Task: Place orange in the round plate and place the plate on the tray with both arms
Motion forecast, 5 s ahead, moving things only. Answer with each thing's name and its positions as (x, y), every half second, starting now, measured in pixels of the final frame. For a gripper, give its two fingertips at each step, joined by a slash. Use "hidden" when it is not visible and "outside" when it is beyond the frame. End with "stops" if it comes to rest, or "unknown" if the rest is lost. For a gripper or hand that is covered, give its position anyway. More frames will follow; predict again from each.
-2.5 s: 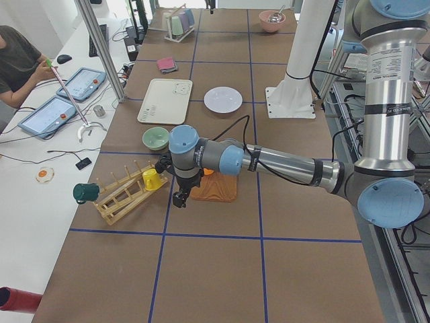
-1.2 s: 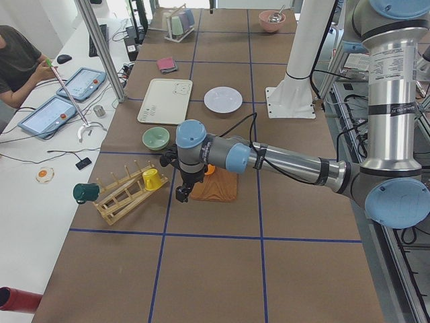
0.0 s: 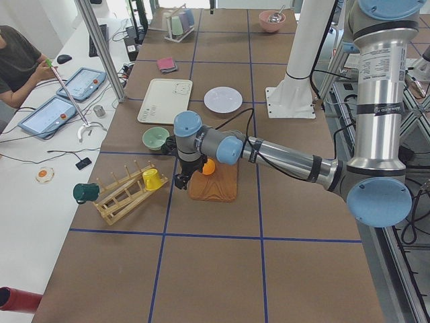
orange: (207, 167) (207, 167) (207, 167) (207, 167) (207, 167) (207, 167) (209, 155) (212, 131) (215, 107) (220, 98) (224, 98)
robot's left gripper: (187, 182)/(201, 167) (191, 166)/(204, 152) (198, 163)/(209, 150) (201, 166)/(212, 153) (200, 170)/(211, 158) (199, 172)/(210, 161) (203, 170)/(212, 160) (205, 138)/(211, 127) (213, 108)/(216, 98) (220, 100)/(222, 92) (221, 102)/(223, 94)

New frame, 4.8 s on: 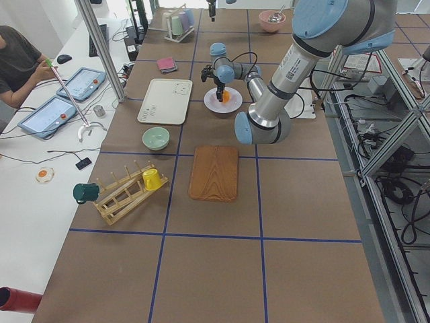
robot's left gripper: (221, 101)/(223, 93) (220, 105)/(223, 95) (220, 103)/(223, 92) (216, 110)/(220, 98) (204, 124)/(210, 111) (196, 136)/(205, 123) stops
robot's right gripper: (213, 21)/(211, 16) (213, 21)/(211, 17) (213, 23)/(211, 20) (209, 36)/(209, 34) (211, 49)/(213, 48) (219, 62)/(221, 64) (226, 75)/(228, 79) (227, 82)/(230, 86) (226, 84)/(227, 87) (226, 87)/(226, 87) (222, 83)/(222, 83)

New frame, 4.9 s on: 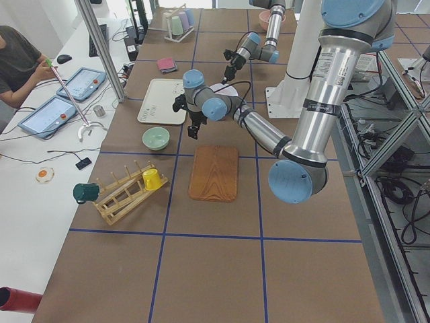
white round plate: (220, 96) (216, 92) (201, 91) (185, 91) (169, 90) (167, 92) (168, 94) stops
robot's left gripper: (196, 138)/(204, 125) (196, 138)/(205, 125) (196, 138)/(204, 125) (196, 137)/(205, 124) (196, 137)/(205, 123) (196, 136)/(205, 123) (196, 136)/(205, 123) (196, 137)/(205, 123) (197, 137)/(206, 124) (197, 143)/(207, 130) (191, 162)/(205, 149)
robot's right gripper: (223, 84)/(223, 84) (220, 79)/(220, 79) (214, 72)/(214, 72) (192, 72)/(193, 73) (180, 77)/(181, 77) (179, 79)/(179, 79) (182, 78)/(187, 85) (199, 69)/(204, 80) (209, 67)/(213, 71) (207, 58)/(208, 56) (214, 37)/(211, 32)

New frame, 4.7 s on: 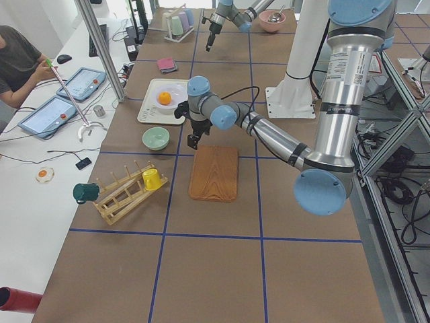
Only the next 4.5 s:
robot's left gripper: (195, 149)/(207, 136) (189, 168)/(204, 155) (182, 187)/(198, 174) (182, 198)/(198, 183) (184, 203)/(198, 186) (186, 201)/(199, 183) (187, 196)/(198, 178) (187, 196)/(195, 177) stops
robot's right gripper: (208, 49)/(207, 47) (215, 31)/(211, 26) (213, 15)/(208, 10) (212, 7)/(206, 2) stops

